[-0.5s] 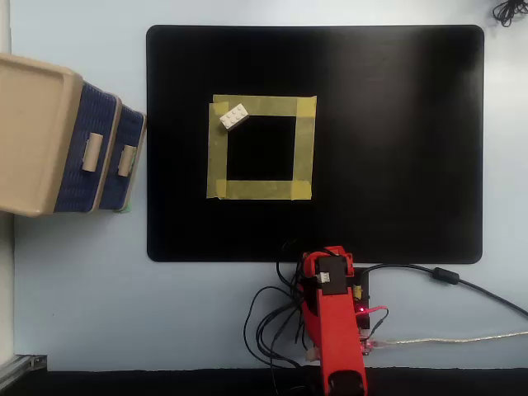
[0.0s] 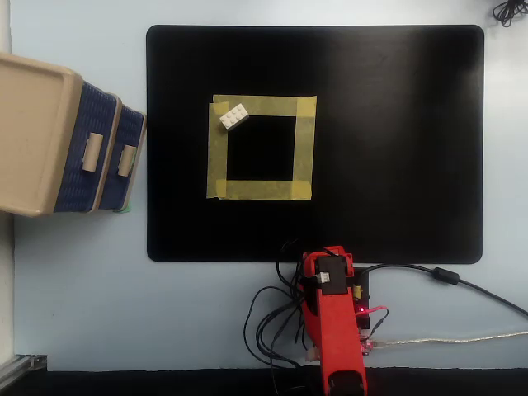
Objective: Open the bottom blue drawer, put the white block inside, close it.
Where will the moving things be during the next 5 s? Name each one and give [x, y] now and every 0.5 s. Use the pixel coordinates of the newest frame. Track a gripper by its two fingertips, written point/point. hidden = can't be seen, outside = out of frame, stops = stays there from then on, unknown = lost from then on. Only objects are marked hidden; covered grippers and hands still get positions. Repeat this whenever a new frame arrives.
bottom blue drawer: [80, 150] [80, 150] [80, 150] [80, 150] [81, 151] [121, 161] [148, 168] [154, 170] stops
red robot gripper: [322, 262]/[328, 262] [254, 226]/[262, 225] [186, 189]/[195, 189] [130, 159]/[141, 160] [121, 159]/[135, 162] [160, 169]/[171, 172] [210, 158]/[217, 163] [238, 137]/[245, 140] [230, 123]/[244, 116] [209, 138]/[224, 127] [185, 160]/[199, 147]

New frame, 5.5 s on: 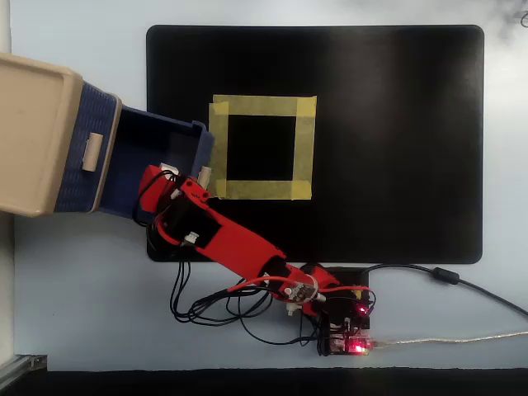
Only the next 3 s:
bottom blue drawer: [154, 170] [154, 170] [154, 170] [100, 155] [80, 150] stops
white block: [167, 174] [155, 164] [143, 154] hidden hidden hidden hidden
red robot gripper: [161, 181]/[174, 167] [181, 188]/[191, 178] [200, 195]/[207, 188] [150, 172]/[155, 165] [243, 163]/[250, 159] [323, 249]/[329, 248] [325, 262]/[332, 262]

